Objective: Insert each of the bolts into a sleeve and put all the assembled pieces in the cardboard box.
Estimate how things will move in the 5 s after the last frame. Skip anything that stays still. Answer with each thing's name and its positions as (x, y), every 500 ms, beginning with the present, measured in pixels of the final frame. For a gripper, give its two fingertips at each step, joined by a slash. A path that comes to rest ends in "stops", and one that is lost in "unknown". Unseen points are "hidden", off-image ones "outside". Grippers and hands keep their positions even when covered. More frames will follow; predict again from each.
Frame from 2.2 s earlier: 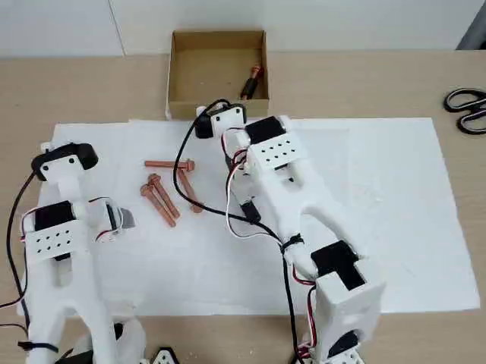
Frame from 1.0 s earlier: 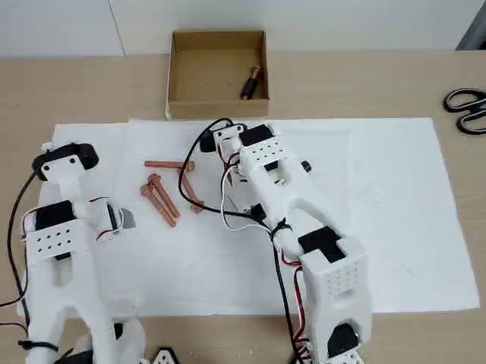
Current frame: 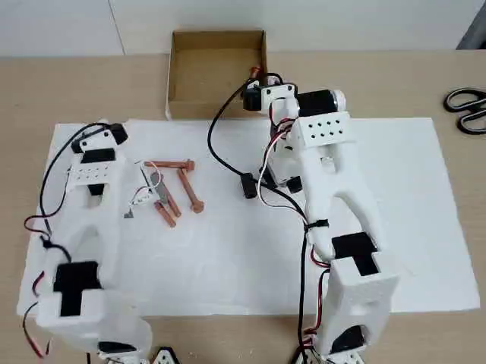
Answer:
copper bolt: (158, 206) (154, 210) (143, 216) (141, 194) (143, 174) (161, 162) (178, 150) (195, 137) (212, 124) (232, 144) (244, 155)
left gripper: (131, 216)/(166, 202) (133, 213)/(159, 202) (133, 205)/(143, 201) (133, 179)/(143, 176) (137, 156)/(147, 155) (155, 149)/(167, 149) (172, 138)/(185, 137) (188, 126)/(204, 126) (205, 115)/(222, 115) (226, 137)/(241, 136) (238, 149)/(253, 148)
right gripper: (287, 183)/(301, 179) (287, 183)/(301, 179) (289, 180)/(303, 177) (298, 169)/(312, 164) (307, 163)/(323, 159) (321, 184)/(339, 178) (303, 191)/(320, 185) (284, 197)/(301, 192) (266, 203)/(283, 199) (257, 209)/(273, 204) (253, 211)/(269, 205)

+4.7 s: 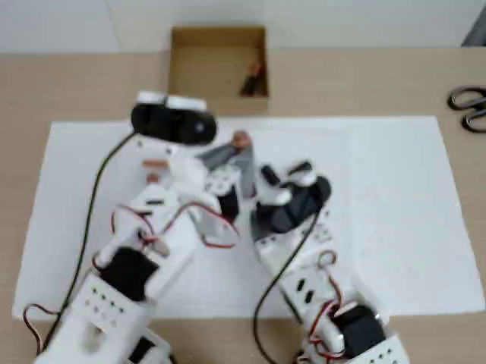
copper bolt: (241, 152) (247, 158) (248, 158) (254, 172) (253, 183) (253, 188) (254, 194) (255, 199) (256, 205) (259, 209) (267, 205)
left gripper: (234, 146)/(249, 144) (240, 152)/(256, 151) (241, 152)/(257, 152) (247, 167)/(263, 167) (246, 177)/(261, 179) (245, 183)/(260, 187) (244, 189)/(260, 195) (243, 193)/(261, 204) (242, 196)/(262, 213) (228, 198)/(251, 218) (166, 192)/(190, 202)

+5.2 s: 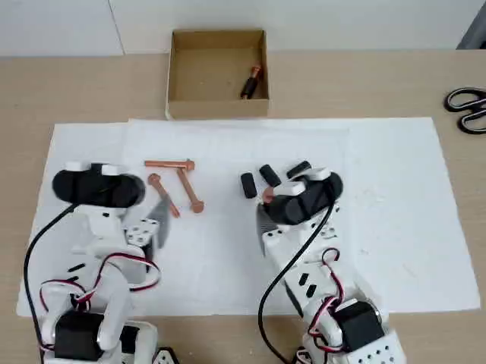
copper bolt: (270, 204) hidden hidden hidden hidden hidden hidden (228, 79) (234, 86) stops
black sleeve: hidden hidden hidden hidden hidden hidden hidden (229, 78) (235, 85) stops
left gripper: (141, 190)/(166, 196) (131, 197)/(151, 202) (122, 204)/(136, 207) (114, 210)/(125, 211) (114, 210)/(125, 211) (114, 210)/(125, 211) (114, 210)/(125, 211) (114, 210)/(125, 211) (115, 211)/(126, 211) (115, 211)/(126, 212) (110, 213)/(120, 213)
right gripper: (260, 205)/(277, 199) (252, 147)/(267, 142) (243, 88)/(257, 85) (230, 44)/(243, 40) (224, 62)/(239, 57) (228, 55)/(252, 47) (253, 42)/(283, 35) (278, 30)/(314, 22) (327, 6)/(373, 3) (329, 82)/(371, 78) (323, 116)/(360, 113)

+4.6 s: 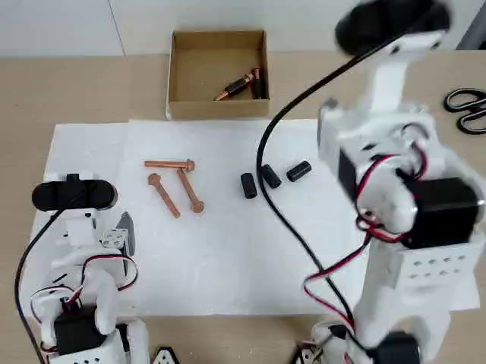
black sleeve: (298, 171) (298, 171) (298, 171) (298, 171) (298, 171) (298, 171) (298, 171) (298, 171) (302, 173) (308, 177) (308, 178)
left gripper: (115, 211)/(126, 212) (108, 214)/(119, 214) (101, 216)/(112, 216) (96, 218)/(106, 218) stops
right gripper: (327, 102)/(368, 97) (322, 119)/(358, 117) (318, 136)/(348, 137) (312, 151)/(338, 156) (301, 153)/(325, 170) (285, 153)/(309, 175) (285, 159)/(308, 180) (287, 163)/(307, 180) (293, 166)/(310, 179) (300, 169)/(316, 178) (301, 170)/(317, 179)

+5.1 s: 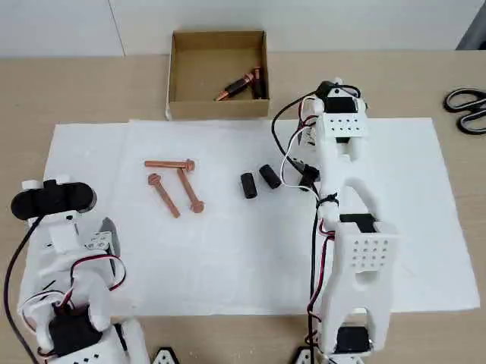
black sleeve: (308, 178) (323, 179) (318, 177) (314, 178) (311, 179) (311, 179) (312, 171) (322, 162) (321, 183) (319, 190) (319, 190)
left gripper: (96, 218)/(106, 218) (96, 218)/(106, 218) (96, 218)/(106, 218) (96, 218)/(106, 218) (96, 218)/(106, 218) (96, 218)/(106, 218) (96, 218)/(106, 218) (98, 211)/(108, 210) (120, 199)/(134, 194) (144, 193)/(166, 185) (145, 194)/(168, 182)
right gripper: (301, 171)/(317, 179) (315, 170)/(331, 174) (311, 170)/(327, 173) (307, 171)/(323, 172) (303, 174)/(319, 174) (302, 175)/(318, 175) (304, 168)/(320, 168) (313, 162)/(329, 162) (312, 182)/(328, 183) (311, 190)/(327, 190) (311, 190)/(327, 190)

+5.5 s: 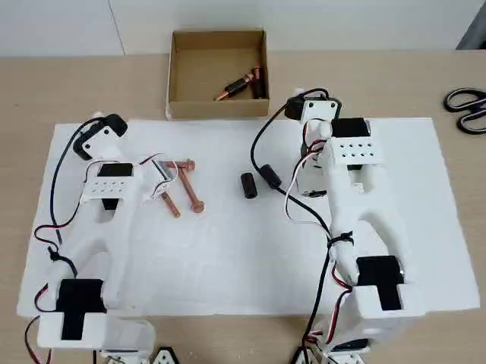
copper bolt: (164, 195) (164, 195) (164, 195) (164, 195) (164, 195) (156, 200) (140, 173) (143, 160) (150, 153) (193, 150) (225, 154)
black sleeve: (319, 190) (319, 190) (319, 190) (319, 190) (319, 190) (319, 190) hidden hidden hidden (295, 192) (273, 201)
left gripper: (145, 196)/(171, 180) (145, 195)/(170, 179) (146, 195)/(170, 180) (147, 196)/(172, 181) (153, 197)/(169, 187) (149, 199)/(160, 193) (134, 173)/(145, 168) (136, 159)/(149, 155) (143, 150)/(158, 148) (186, 147)/(202, 146) (217, 151)/(232, 150)
right gripper: (311, 190)/(327, 190) (311, 190)/(327, 190) (311, 190)/(327, 190) (311, 190)/(327, 190) (311, 190)/(327, 190) (311, 190)/(327, 190) (317, 168)/(334, 167) (320, 169)/(337, 167) (321, 177)/(339, 174) (284, 198)/(302, 193) (263, 206)/(281, 201)

